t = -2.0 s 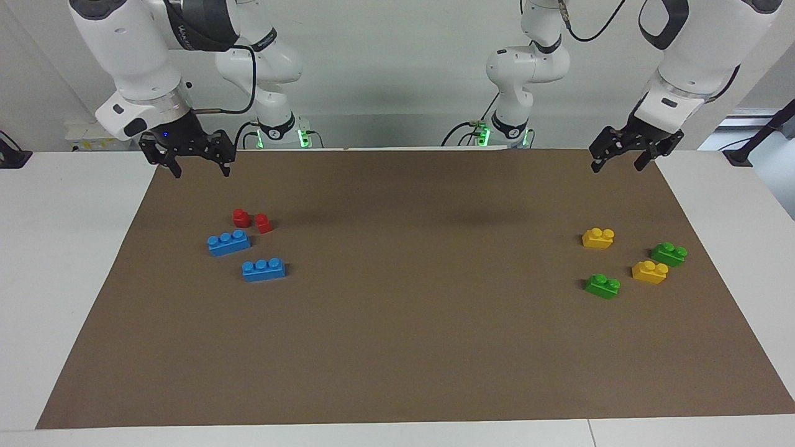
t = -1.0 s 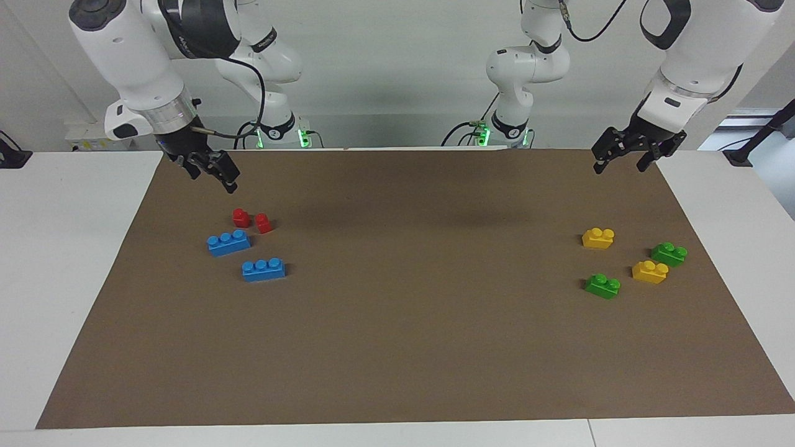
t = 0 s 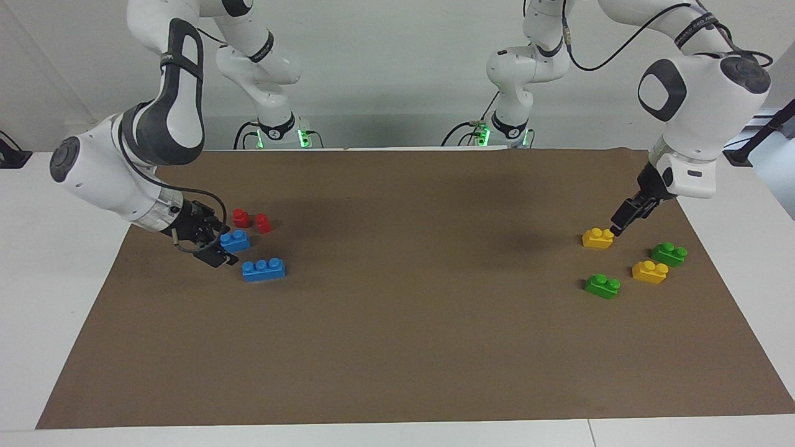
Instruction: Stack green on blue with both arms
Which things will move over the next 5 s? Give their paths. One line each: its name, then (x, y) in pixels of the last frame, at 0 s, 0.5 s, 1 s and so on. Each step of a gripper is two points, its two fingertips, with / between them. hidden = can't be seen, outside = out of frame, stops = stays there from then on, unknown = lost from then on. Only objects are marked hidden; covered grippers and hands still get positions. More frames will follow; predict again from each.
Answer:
long blue brick: (263, 269) (263, 269) (263, 269) (263, 269) (263, 269) (269, 265) (299, 260) (388, 249) (414, 246) stops
green brick: (602, 286) (602, 286) (602, 286) (602, 286) (602, 286) (603, 284) (605, 272) (572, 234) (509, 224) (461, 220) (434, 220)
robot's left gripper: (618, 232)/(643, 215) (625, 274)/(634, 248) (619, 296)/(619, 267) (612, 301)/(612, 272) (610, 300)/(609, 275) (611, 295)/(610, 284) (615, 281)/(615, 270) (586, 242)/(584, 230) (523, 232)/(519, 220) (461, 226)/(458, 215) (443, 229)/(440, 219)
robot's right gripper: (228, 233)/(235, 261) (234, 243)/(237, 273) (239, 250)/(239, 280) (246, 253)/(246, 283) (251, 260)/(251, 282) (255, 268)/(256, 278) (286, 261)/(288, 273) (378, 246)/(378, 258) (403, 244)/(403, 255) stops

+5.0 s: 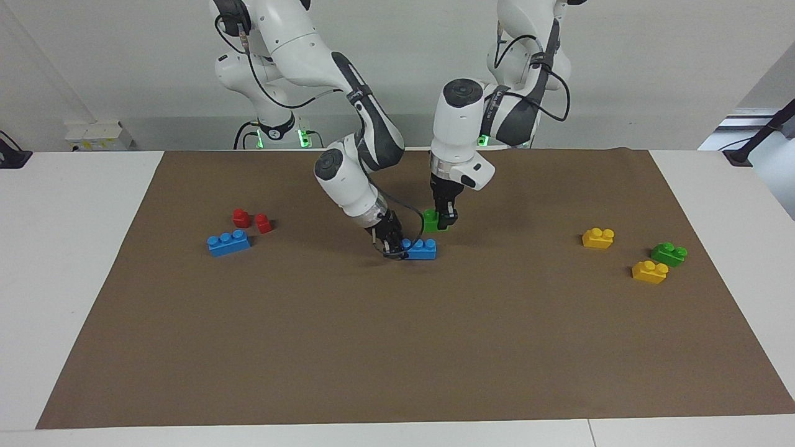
green brick: (434, 220) (428, 233) (426, 238) stops
robot's left gripper: (442, 229)/(439, 220) (436, 240)/(434, 231) (433, 246)/(430, 237) (431, 248)/(429, 239) (435, 254)/(430, 231) (466, 251)/(462, 224) (528, 260)/(530, 232) (560, 256)/(578, 231) (589, 239)/(621, 222) (596, 199)/(635, 193) (593, 184)/(635, 181)
robot's right gripper: (406, 247)/(406, 257) (406, 248)/(407, 258) (406, 248)/(406, 258) (406, 248)/(406, 258) (405, 248)/(405, 259) (388, 247)/(386, 273) (333, 248)/(332, 279) (258, 218)/(273, 241) (212, 188)/(246, 197) (188, 182)/(228, 186) (177, 185)/(221, 186)

